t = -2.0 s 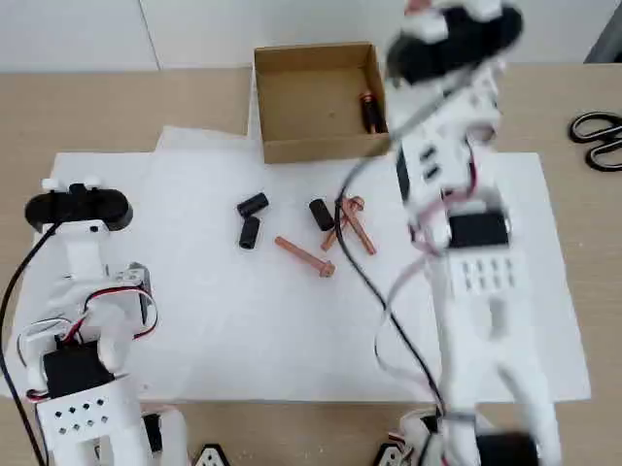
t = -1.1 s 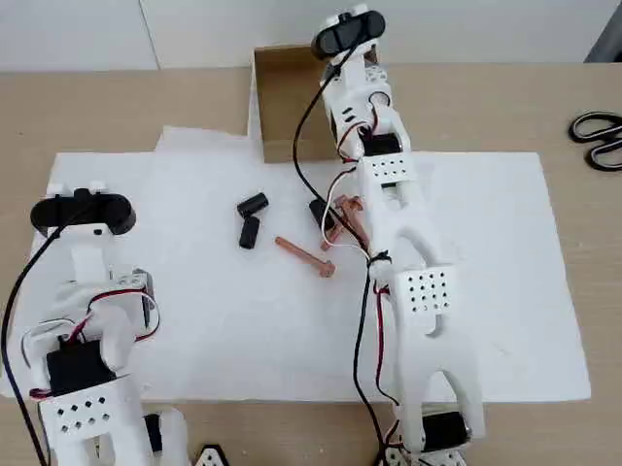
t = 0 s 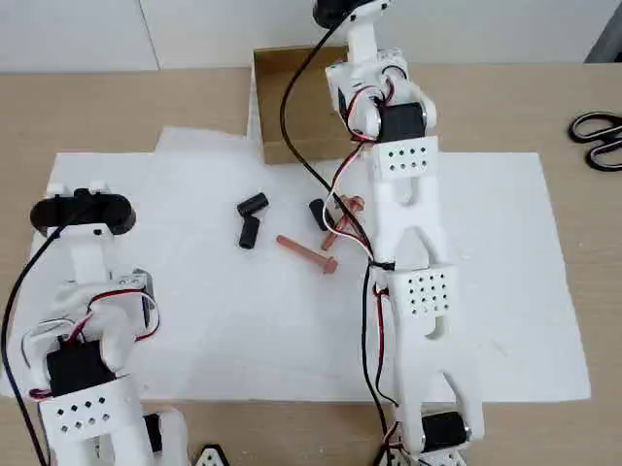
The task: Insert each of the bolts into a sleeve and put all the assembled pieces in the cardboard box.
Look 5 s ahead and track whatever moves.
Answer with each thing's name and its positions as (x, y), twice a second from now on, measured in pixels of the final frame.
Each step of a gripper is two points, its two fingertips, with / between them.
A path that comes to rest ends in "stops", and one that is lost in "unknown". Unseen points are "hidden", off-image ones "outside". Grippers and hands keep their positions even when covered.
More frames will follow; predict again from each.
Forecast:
left gripper: (115, 295)/(141, 292) (115, 295)/(141, 292) (115, 295)/(141, 292) (115, 295)/(141, 292) (117, 295)/(143, 293) (123, 296)/(149, 294) (128, 296)/(154, 295) (132, 295)/(159, 295) stops
right gripper: (339, 100)/(369, 95) (308, 150)/(339, 146) (259, 184)/(290, 180) (257, 189)/(287, 185) (259, 197)/(290, 194) (244, 212)/(273, 209) (235, 223)/(263, 221) (236, 228)/(264, 228) (238, 230)/(264, 230) (241, 229)/(263, 229) (244, 228)/(261, 228)

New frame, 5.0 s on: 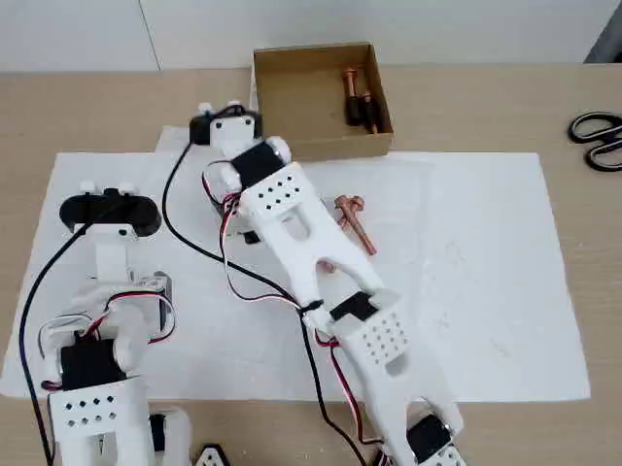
black sleeve: (322, 215) (322, 215) (322, 215) (322, 215) hidden (305, 222) (306, 224) (307, 226) (307, 226) (308, 227) (312, 228)
left gripper: (134, 295)/(160, 295) (131, 289)/(163, 289) (175, 249)/(207, 254) (261, 219)/(293, 228) (317, 217)/(353, 222) (322, 219)/(365, 217) (324, 222)/(368, 219) (327, 224)/(370, 221) (328, 225)/(371, 221) (329, 225)/(370, 221) (340, 224)/(369, 221)
right gripper: (244, 228)/(261, 228) (314, 206)/(334, 206) (404, 206)/(426, 206) (477, 226)/(499, 228) (506, 243)/(528, 247) (502, 256)/(524, 259) (500, 259)/(523, 262) stops

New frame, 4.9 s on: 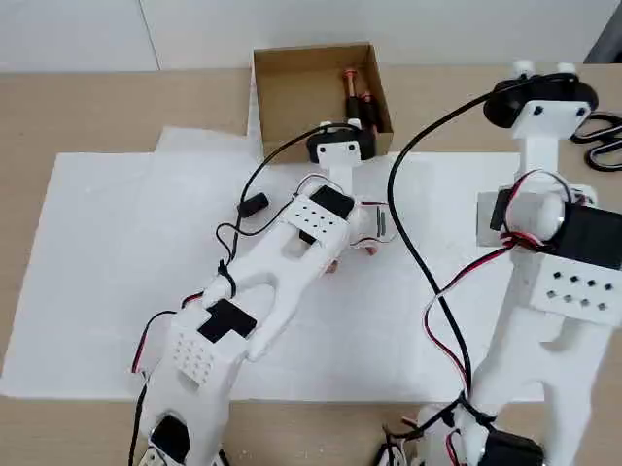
copper bolt: (358, 225) (359, 223) (327, 216) (280, 216) (256, 226) (241, 237) (247, 247) (250, 252) (251, 252) (253, 249) (257, 252)
black sleeve: (311, 229) (316, 223) hidden (315, 217) stops
left gripper: (337, 225)/(370, 221) (353, 221)/(364, 219) (322, 212)/(333, 213) (277, 210)/(288, 214) (254, 218)/(264, 224) (240, 228)/(250, 235) (246, 238)/(256, 245) (250, 242)/(260, 249) (251, 243)/(260, 249) (253, 240)/(262, 247) (257, 243)/(266, 249)
right gripper: (499, 262)/(521, 265) (500, 260)/(522, 263) (498, 259)/(521, 262) (497, 258)/(519, 260) (494, 255)/(517, 258) (492, 252)/(514, 255) stops

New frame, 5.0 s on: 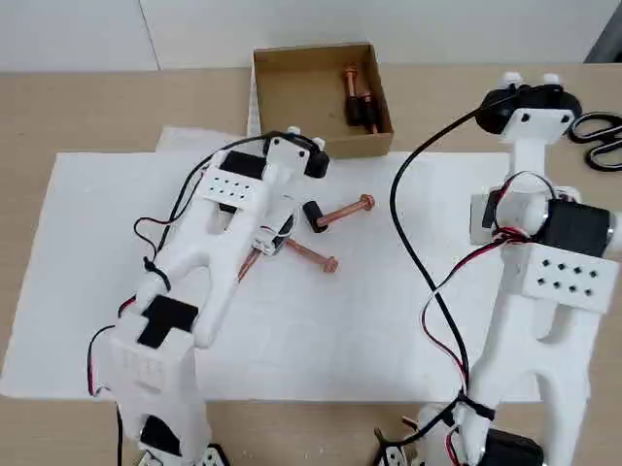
black sleeve: hidden hidden (469, 222) (452, 223) (391, 209) (377, 204) (376, 207) (374, 210) (369, 214) (347, 221) (336, 225)
copper bolt: (257, 252) (215, 239) (211, 230) (236, 203) (255, 175) (307, 155) (262, 159) (191, 169) (196, 169) (294, 176) (325, 179)
left gripper: (257, 243)/(266, 249) (213, 228)/(224, 233) (208, 218)/(220, 222) (230, 192)/(243, 193) (248, 163)/(262, 162) (299, 139)/(315, 140) (248, 141)/(269, 140) (168, 149)/(196, 145) (171, 149)/(199, 143) (279, 151)/(301, 149) (313, 155)/(334, 153)
right gripper: (488, 255)/(510, 258) (484, 215)/(508, 215) (464, 223)/(486, 223) (441, 223)/(464, 226) (379, 211)/(402, 206) (365, 208)/(389, 200) (364, 210)/(387, 203) (363, 214)/(386, 206) (357, 217)/(380, 209) (336, 225)/(359, 216) (326, 230)/(347, 218)

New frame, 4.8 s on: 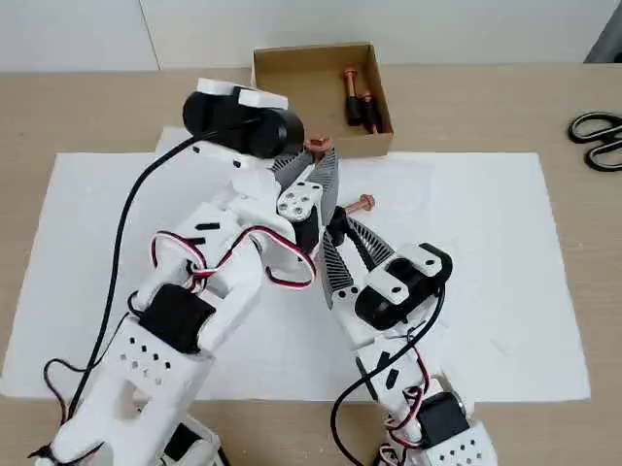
black sleeve: (336, 225) (336, 225) (336, 225) (336, 227) (336, 227) hidden hidden hidden hidden (353, 215) (375, 166)
copper bolt: (323, 179) (328, 179) (332, 181) (335, 187) (336, 195) (336, 208) (337, 218) (337, 220) (338, 223) (353, 212) (375, 163)
left gripper: (310, 154)/(331, 152) (316, 155)/(337, 154) (321, 157)/(342, 156) (325, 165)/(345, 163) (326, 177)/(347, 175) (326, 194)/(346, 193) (312, 194)/(333, 194) (272, 168)/(299, 168) (233, 142)/(265, 142) (183, 163)/(223, 164) (131, 241)/(180, 244)
right gripper: (326, 230)/(347, 218) (326, 230)/(347, 218) (326, 230)/(347, 219) (326, 231)/(347, 219) (326, 231)/(347, 220) (326, 232)/(347, 221) (326, 233)/(347, 221) (326, 232)/(348, 220) (326, 231)/(348, 220) (341, 218)/(365, 207) (363, 167)/(387, 158)

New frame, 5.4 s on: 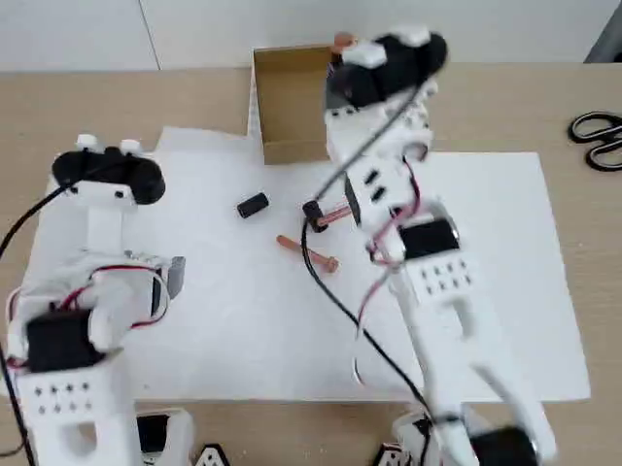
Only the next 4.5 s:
black sleeve: (340, 67) hidden hidden hidden hidden hidden hidden (339, 108) stops
copper bolt: (341, 63) hidden hidden hidden hidden hidden hidden (339, 103) stops
left gripper: (131, 255)/(182, 258) (127, 263)/(181, 267) (130, 266)/(184, 272) (140, 264)/(192, 273) (142, 264)/(194, 274) stops
right gripper: (329, 72)/(351, 65) (331, 82)/(350, 77) (328, 86)/(351, 80) (320, 63)/(358, 55) (317, 77)/(357, 69) (320, 149)/(356, 140) (308, 181)/(344, 172) (295, 205)/(330, 195) (297, 218)/(329, 208) (299, 223)/(329, 213)

